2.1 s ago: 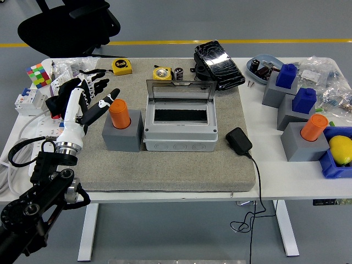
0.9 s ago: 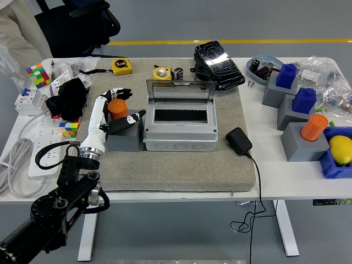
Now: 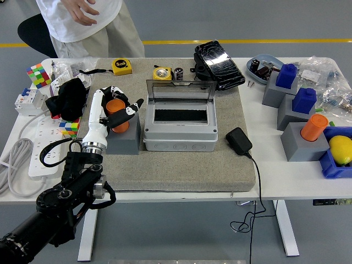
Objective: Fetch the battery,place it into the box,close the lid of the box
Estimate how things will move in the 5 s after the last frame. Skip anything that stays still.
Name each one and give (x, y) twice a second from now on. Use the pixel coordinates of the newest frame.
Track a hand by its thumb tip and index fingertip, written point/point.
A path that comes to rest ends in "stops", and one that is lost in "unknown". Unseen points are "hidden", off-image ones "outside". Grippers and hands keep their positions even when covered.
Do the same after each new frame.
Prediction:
orange cylindrical battery: (118, 116) (127, 106) (180, 101) (196, 107) (193, 109) (187, 113) hidden hidden (175, 116) (178, 116) (186, 117)
white and black robot hand: (142, 100)/(127, 100) (153, 90)/(139, 95) (212, 111)/(204, 91) (215, 122)/(211, 113) (211, 124)/(207, 116) (209, 126)/(213, 110) (216, 129)/(228, 101) (216, 131)/(226, 98) (197, 131)/(197, 103) (185, 134)/(181, 108) (196, 136)/(192, 112)
human hand on the left: (95, 2)/(98, 14) (111, 8)/(105, 15) (70, 13)/(72, 22) (88, 9)/(82, 13) (109, 3)/(103, 7) (114, 2)/(109, 7) (115, 3)/(110, 9) (115, 5)/(113, 10) (115, 6)/(117, 11) stops
human hand on the right: outside (199, 10)/(196, 14) (213, 16)/(216, 23) (206, 66)/(219, 86) (207, 88)/(220, 112) (207, 90)/(217, 113) (207, 90)/(218, 113) (206, 91)/(217, 114) (206, 93)/(217, 114) stops

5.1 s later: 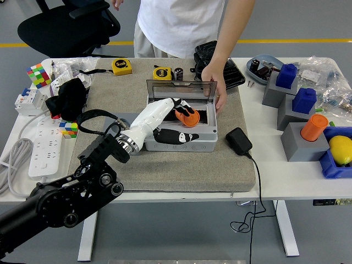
orange cylindrical battery: (188, 117) (198, 116) (200, 115) (200, 114) (200, 116) (196, 118) (194, 120) stops
transparent box lid: (181, 91) (181, 91) (181, 91) (181, 91) (181, 91) (181, 91) (181, 91) (181, 91) (181, 96) (181, 107) (181, 112)
white and black robot hand: (198, 136)/(194, 112) (217, 134)/(212, 111) (231, 128)/(226, 104) (237, 125)/(232, 101) (240, 131)/(236, 106) (233, 132)/(230, 108) (225, 96)/(219, 69) (212, 90)/(205, 61) (205, 116)/(198, 88) (206, 127)/(198, 99) (184, 110)/(174, 87)
human hand on the left: (117, 7)/(118, 10) (117, 7)/(119, 11) (117, 7)/(119, 11) (117, 8)/(119, 12) (117, 9)/(119, 12) (118, 9)/(120, 13) (118, 9)/(120, 13) (118, 10)/(120, 14) (119, 11)/(121, 15) (114, 10)/(116, 15) (105, 9)/(108, 13)
human hand on the right: (206, 96)/(217, 112) (206, 96)/(217, 112) (206, 95)/(218, 111) (206, 95)/(218, 111) (206, 95)/(218, 112) (206, 95)/(217, 112) (206, 95)/(217, 113) (206, 95)/(217, 114) (206, 96)/(217, 115) (206, 95)/(219, 111) (206, 93)/(220, 103)

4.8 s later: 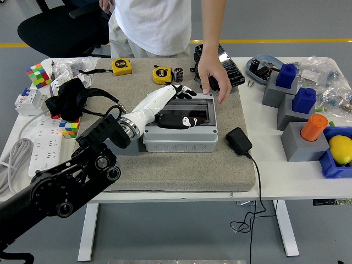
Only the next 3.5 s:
white and black robot hand: (204, 121)/(196, 95) (155, 94)/(142, 75) (126, 87)/(115, 71) (114, 85)/(106, 70) (111, 85)/(106, 70) (113, 86)/(106, 70) (112, 87)/(106, 70) (108, 85)/(105, 70)

